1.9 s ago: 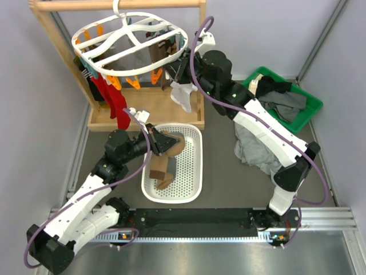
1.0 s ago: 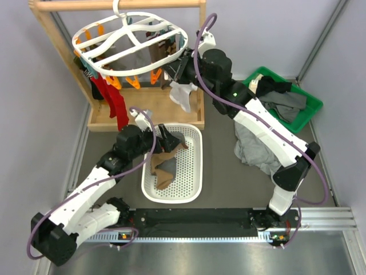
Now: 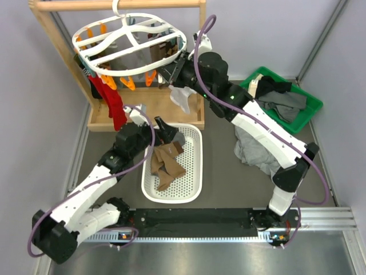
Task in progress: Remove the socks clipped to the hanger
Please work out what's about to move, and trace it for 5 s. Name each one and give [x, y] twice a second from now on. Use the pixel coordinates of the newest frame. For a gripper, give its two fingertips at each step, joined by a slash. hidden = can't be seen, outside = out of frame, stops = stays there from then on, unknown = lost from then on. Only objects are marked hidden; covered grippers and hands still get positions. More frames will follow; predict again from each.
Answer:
white sock with black stripes: [180, 93] [179, 93] [179, 92] [179, 95] [176, 103] [174, 110] [173, 111] [173, 112] [173, 113] [170, 129] [172, 161]
white sock with black stripes: [188, 88] [188, 89] [188, 89] [187, 90] [185, 90] [184, 91] [185, 93] [184, 93] [183, 94] [181, 95] [179, 95]
brown argyle sock: [171, 65] [172, 68] [172, 68] [172, 68] [172, 69] [173, 71] [174, 74] [174, 77] [175, 77] [178, 80] [181, 82]
robot's left gripper: [162, 131]/[177, 129] [172, 110]/[188, 111] [175, 107]/[190, 105] [185, 106]/[185, 106] [184, 118]/[184, 118] [181, 132]/[181, 132] [181, 135]/[181, 135] [181, 135]/[181, 135] [181, 136]/[181, 136] [180, 139]/[180, 139] [180, 152]/[182, 153]
robot's right gripper: [159, 70]/[161, 70] [156, 66]/[158, 67] [156, 66]/[157, 67] [155, 66]/[157, 67] [158, 74]/[174, 72] [171, 78]/[186, 70] [169, 72]/[182, 67] [165, 74]/[179, 69] [163, 74]/[175, 69] [168, 67]/[169, 66] [166, 67]/[167, 67]

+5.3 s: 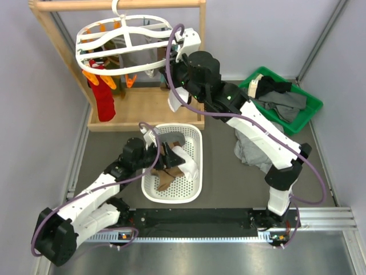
white sock with black stripes: [178, 94] [178, 96] [180, 95] [179, 96] [175, 101] [170, 108] [169, 113] [170, 117] stops
brown argyle sock: [181, 82] [184, 85] [183, 85] [183, 85] [182, 87] [182, 89] [180, 93] [179, 93] stops
robot's left gripper: [174, 162]/[184, 160] [163, 125]/[179, 125] [172, 104]/[189, 105] [183, 102]/[183, 102] [177, 112]/[177, 112] [173, 128]/[173, 128] [175, 135]/[175, 135] [178, 141]/[178, 141] stops
robot's right gripper: [163, 68]/[164, 68] [158, 68]/[159, 67] [156, 69]/[158, 69] [155, 69]/[156, 69] [152, 73]/[164, 72] [168, 82]/[188, 75] [170, 80]/[185, 73] [162, 84]/[172, 72] [155, 83]/[164, 72] [152, 81]/[160, 74] [152, 81]/[159, 74]

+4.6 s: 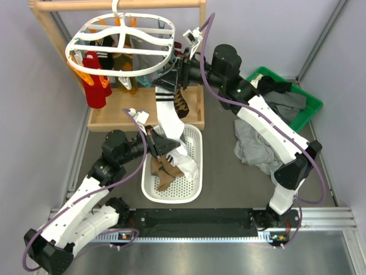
white sock with black stripes: [170, 119] [170, 119] [170, 119] [170, 123] [168, 123] [169, 122] [169, 121] [171, 131] [174, 157] [173, 165] [173, 166]
brown argyle sock: [178, 95] [178, 95] [178, 96] [179, 95] [173, 97] [176, 98] [176, 96] [175, 97] [170, 100] stops
robot's left gripper: [180, 143]/[180, 143] [180, 143]/[180, 143] [180, 144]/[180, 144] [178, 150]/[178, 150] [178, 149]/[178, 149] [179, 148]/[179, 148] [180, 147]/[180, 147] [181, 148]/[181, 148] [179, 157]/[179, 157] [162, 149]/[176, 150] [156, 119]/[175, 119]
robot's right gripper: [152, 81]/[159, 74] [153, 80]/[158, 75] [158, 73]/[158, 73] [158, 74]/[159, 73] [156, 81]/[165, 75] [153, 83]/[160, 75] [149, 80]/[157, 72] [152, 73]/[153, 72] [153, 71]/[153, 70] stops

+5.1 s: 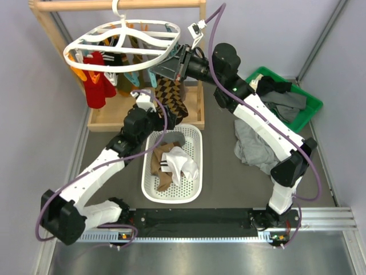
robot's left gripper: [157, 114]/[175, 115] [172, 112]/[172, 112] [174, 119]/[174, 119] [173, 119]/[173, 119] [177, 121]/[177, 121] [181, 123]/[181, 123] [184, 124]/[184, 124] [185, 124]/[185, 124] [187, 126]/[187, 126] [188, 121]/[188, 121] [189, 119]/[189, 119]
robot's right gripper: [151, 69]/[151, 69] [150, 69]/[151, 69] [160, 67]/[167, 67] [167, 70]/[180, 69] [174, 59]/[189, 59] [169, 65]/[181, 64] [165, 65]/[178, 64] [160, 73]/[177, 70] [186, 123]/[200, 109] [182, 144]/[194, 127] [179, 121]/[183, 117]

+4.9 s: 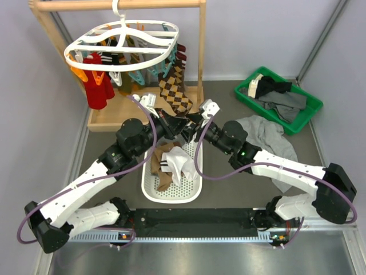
brown argyle sock: [177, 98] [176, 97] [177, 98] [177, 97] [179, 103] [176, 107] stops
robot's left gripper: [189, 119]/[189, 119] [188, 115]/[188, 115] [189, 116]/[189, 116] [183, 116]/[188, 117] [171, 84]/[185, 84] [161, 73]/[171, 72] [159, 75]/[169, 74] [155, 81]/[166, 80] [151, 84]/[164, 83] [147, 82]/[161, 82] [151, 76]/[165, 77]
robot's right gripper: [176, 124]/[185, 115] [182, 117]/[182, 117] [174, 127]/[189, 111] [179, 118]/[180, 117] [177, 121]/[178, 121] [170, 126]/[171, 125] [170, 126]/[170, 126] [170, 126]/[170, 125] [171, 125]/[171, 125] [171, 124]/[171, 124] [170, 127]/[170, 127]

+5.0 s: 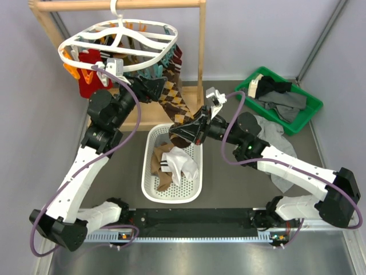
white clip hanger: [118, 45] [120, 45] [119, 45] [119, 45] [119, 45] [119, 45] [121, 44] [125, 42] [125, 40] stops
robot's left gripper: [151, 76]/[165, 77] [150, 70]/[163, 71] [149, 81]/[160, 79] [154, 74]/[164, 72] [153, 72]/[166, 70] [155, 68]/[167, 69] [153, 67]/[162, 68] [153, 64]/[159, 65] [155, 63]/[158, 62] [153, 63]/[156, 60] [152, 59]/[153, 59]
robot's right gripper: [170, 128]/[170, 127] [168, 128]/[168, 127] [167, 128]/[167, 127] [168, 127]/[168, 127] [168, 127]/[168, 127] [167, 129]/[167, 128] [167, 132]/[167, 131] [167, 134]/[167, 134] stops

